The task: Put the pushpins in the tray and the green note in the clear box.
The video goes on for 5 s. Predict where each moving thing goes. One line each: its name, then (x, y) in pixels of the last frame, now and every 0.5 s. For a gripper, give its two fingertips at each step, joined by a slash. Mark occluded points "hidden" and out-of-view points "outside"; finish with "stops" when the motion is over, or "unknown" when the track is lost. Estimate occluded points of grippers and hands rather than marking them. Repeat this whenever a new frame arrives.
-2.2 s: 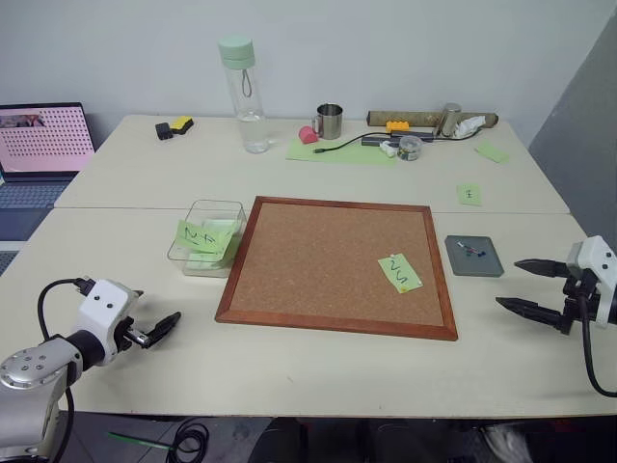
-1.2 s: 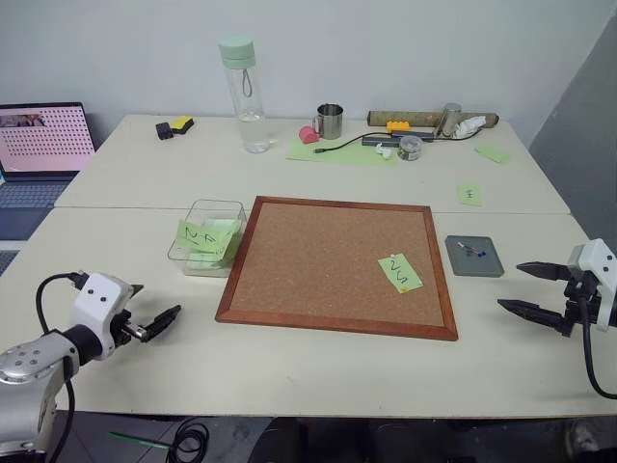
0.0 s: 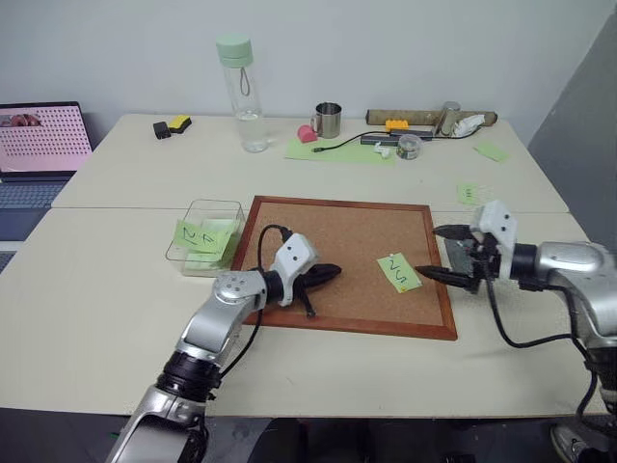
white pushpin: (392, 257) (392, 257) (391, 256) (391, 250) (415, 239) (470, 250) hidden hidden hidden hidden (469, 258)
white pushpin: (419, 284) (419, 284) (419, 284) (419, 284) (419, 284) (418, 284) (417, 284) (417, 284) (417, 283) (420, 276) (448, 264)
right gripper: (415, 268)/(432, 231) (390, 266)/(404, 233) (388, 261)/(394, 244) (388, 253)/(390, 248) (412, 241)/(415, 237) (469, 252)/(471, 247) (465, 256)/(476, 239) (424, 275)/(434, 253) (413, 282)/(419, 270) (416, 279)/(418, 274) (445, 266)/(447, 262)

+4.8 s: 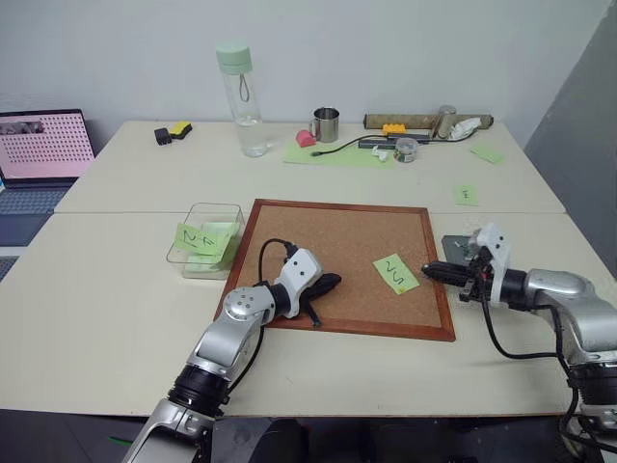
green paper note: (396, 274) (396, 274) (396, 274) (396, 274) (394, 268) (391, 259) (389, 240) (382, 225) (376, 225) (370, 230) (351, 223)
white pushpin: (425, 267) (481, 259) hidden hidden hidden hidden hidden hidden hidden hidden hidden
yellow pushpin: (400, 291) (400, 291) (400, 291) (400, 291) (399, 287) (397, 279) (395, 262) (388, 248) (385, 245) (384, 244) (409, 240)
left gripper: (341, 278)/(337, 275) (341, 279)/(337, 276) (342, 278)/(338, 275) (342, 278)/(338, 275) (340, 276)/(335, 273) (335, 274)/(329, 269) (334, 262)/(325, 257) (375, 231)/(371, 227) (382, 220)/(379, 217) (375, 229)/(372, 226) (354, 222)/(352, 219)
right gripper: (421, 270)/(423, 265) (480, 260)/(483, 257) (441, 279)/(446, 265) (401, 297)/(409, 273) (395, 293)/(402, 274) (394, 282)/(397, 271) (393, 263)/(394, 258) (386, 250)/(387, 245) (383, 247)/(384, 242) (382, 246)/(383, 241) (400, 240)/(404, 227)

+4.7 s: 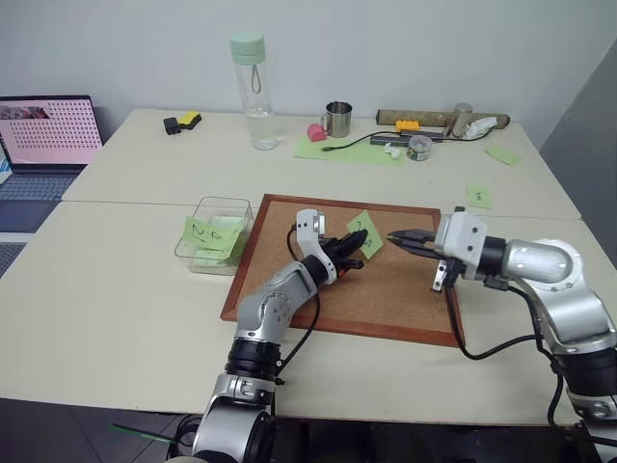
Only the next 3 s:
green paper note: (364, 234) (342, 216) (320, 197) (272, 195) (251, 211) (230, 226) (222, 232)
yellow pushpin: (389, 236) (422, 243) (455, 250) (476, 254) stops
left gripper: (367, 232)/(365, 230) (345, 215)/(344, 212) (324, 198)/(322, 195) (274, 196)/(270, 190) (237, 209)/(220, 196) (199, 221)/(171, 202) (174, 251)/(145, 226)
right gripper: (387, 239)/(389, 233) (408, 240)/(415, 222) (430, 241)/(441, 211) (430, 230)/(443, 189) (442, 236)/(456, 196) (454, 242)/(468, 202) (481, 257)/(494, 216)

